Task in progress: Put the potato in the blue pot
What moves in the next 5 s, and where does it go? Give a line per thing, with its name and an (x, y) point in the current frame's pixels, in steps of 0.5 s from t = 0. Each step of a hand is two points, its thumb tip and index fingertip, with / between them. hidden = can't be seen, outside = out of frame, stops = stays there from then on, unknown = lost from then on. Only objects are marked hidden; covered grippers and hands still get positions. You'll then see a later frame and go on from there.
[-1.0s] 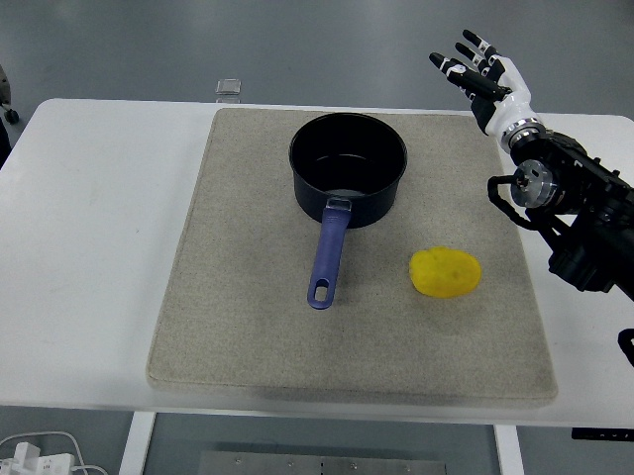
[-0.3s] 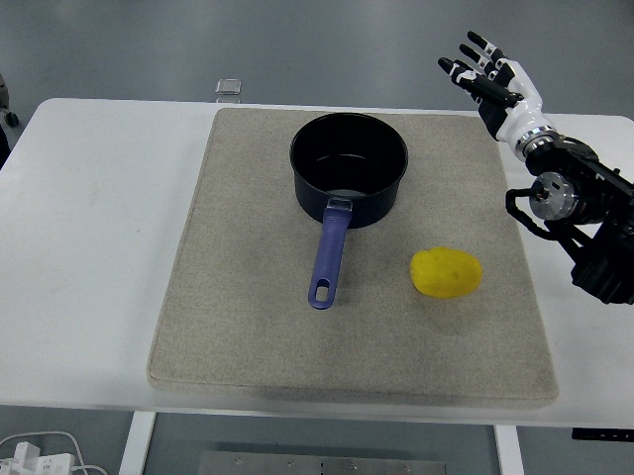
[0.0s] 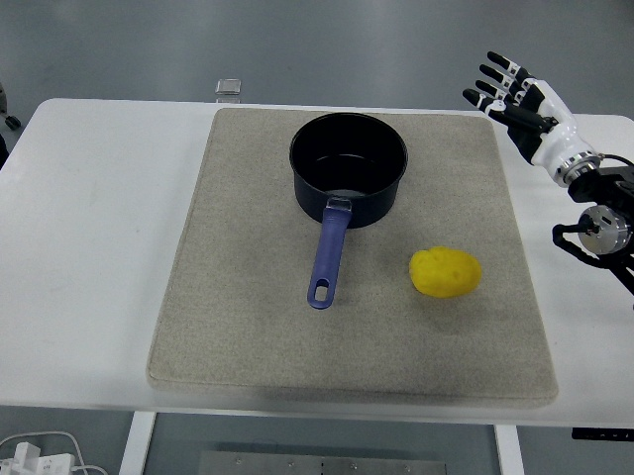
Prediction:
robot hand: (466, 93)/(489, 55) (515, 171)/(531, 113) (497, 259)/(495, 180) (479, 284)/(467, 201) (448, 278)/(441, 196) (435, 292)/(428, 213) (430, 303)/(425, 226) (431, 301)/(427, 224) (431, 300)/(427, 227) (432, 301)/(426, 239) (433, 298)/(426, 250)

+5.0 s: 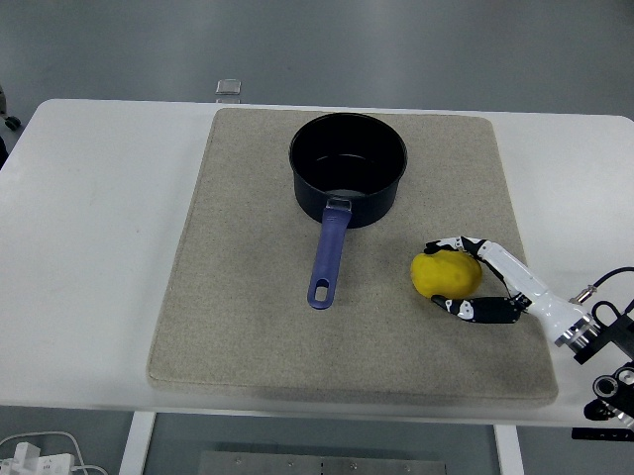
yellow potato: (446, 274) (448, 271) (461, 209) (431, 134) (351, 120) (329, 119) (340, 126) (348, 133) (349, 131) (337, 175) (343, 178)
robot hand: (433, 298)/(426, 250) (434, 294)/(427, 247) (445, 232)/(439, 185) (415, 159)/(408, 111) (336, 144)/(326, 96) (312, 140)/(306, 95) (322, 145)/(320, 102) (330, 151)/(330, 110) (331, 150)/(330, 107) (338, 146)/(348, 74) (407, 62)/(449, 25)

